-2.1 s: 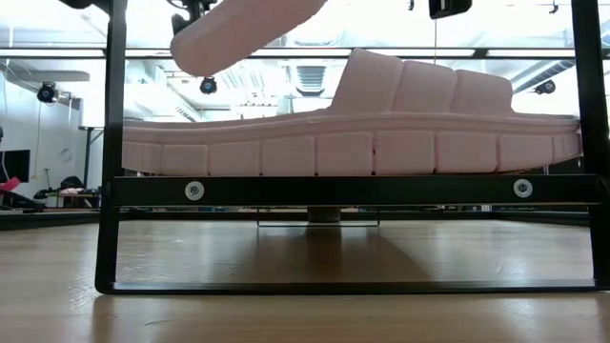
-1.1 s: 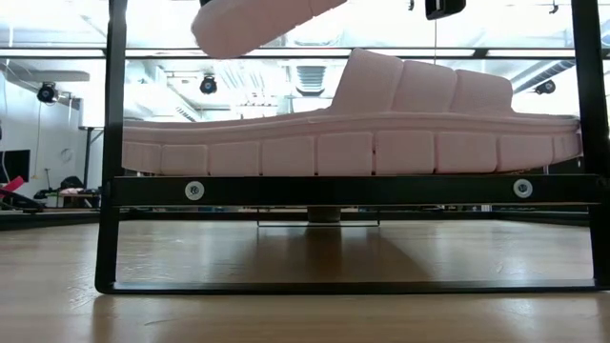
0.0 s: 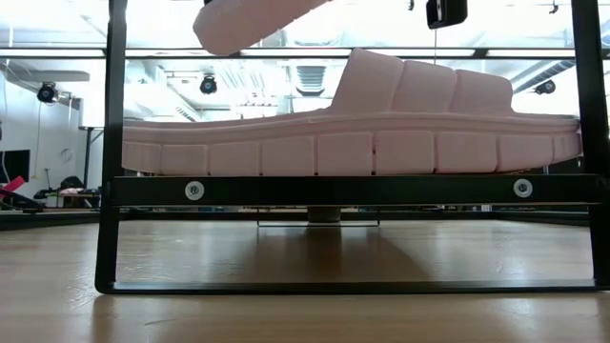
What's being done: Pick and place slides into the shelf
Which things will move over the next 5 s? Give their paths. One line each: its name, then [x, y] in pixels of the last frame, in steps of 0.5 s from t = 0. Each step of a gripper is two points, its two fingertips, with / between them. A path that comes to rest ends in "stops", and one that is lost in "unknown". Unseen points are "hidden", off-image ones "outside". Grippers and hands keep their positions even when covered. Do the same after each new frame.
pink slide sandal: [289, 0] [286, 0] [291, 0] [310, 0] [326, 13] [344, 48] [362, 78] [374, 99] hidden hidden hidden
pink slide sandal: [360, 129] [360, 129] [360, 129] [360, 129] [360, 129] [360, 129] [360, 129] [360, 129] [346, 125] [328, 121] [310, 116]
black metal shoe rack: [351, 167] [351, 167] [351, 167] [351, 167] [351, 167] [351, 167] [351, 167] [351, 167] [343, 167] [332, 167] [322, 167]
robot's right gripper: outside outside outside outside outside [411, 43]/[412, 46] [432, 78]/[433, 82] [443, 94]/[445, 98] [455, 112]/[457, 116] [421, 145]/[423, 149] [406, 154]/[408, 158]

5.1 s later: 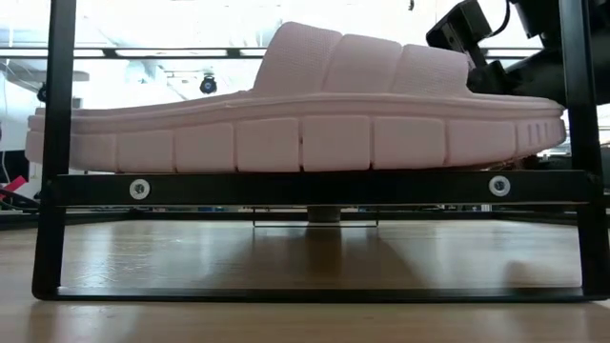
robot's right gripper: [411, 153]/[413, 157] [420, 159]/[423, 163] [416, 158]/[421, 168] [410, 150]/[421, 172] [409, 140]/[432, 185] [413, 137]/[437, 187] [439, 96]/[458, 141] outside/[432, 11] outside outside outside

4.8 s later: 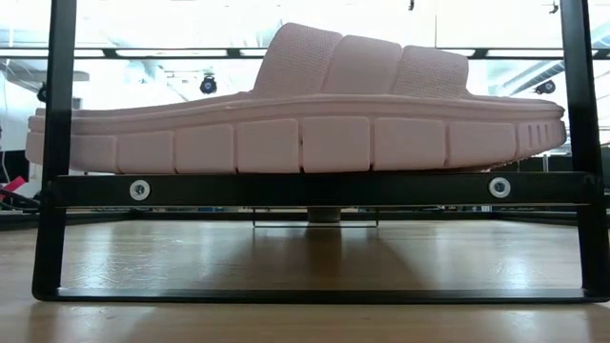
robot's left gripper: outside outside outside outside outside outside outside [141, 22]/[141, 22] [143, 72]/[143, 72] [133, 114]/[133, 114] [131, 146]/[131, 146]
robot's right gripper: outside outside outside outside outside outside outside outside outside [543, 12]/[543, 12] [542, 51]/[542, 51]

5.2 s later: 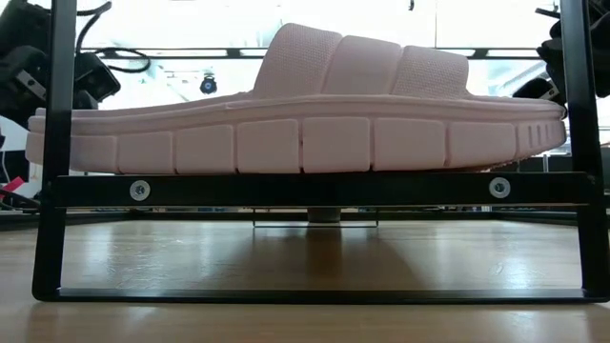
robot's left gripper: [128, 160]/[128, 160] [134, 123]/[134, 123] [133, 127]/[133, 127] [138, 128]/[138, 128] [139, 125]/[139, 125] [138, 130]/[138, 130] stops
robot's right gripper: [542, 53]/[542, 53] [537, 62]/[537, 62] [535, 73]/[535, 73] stops

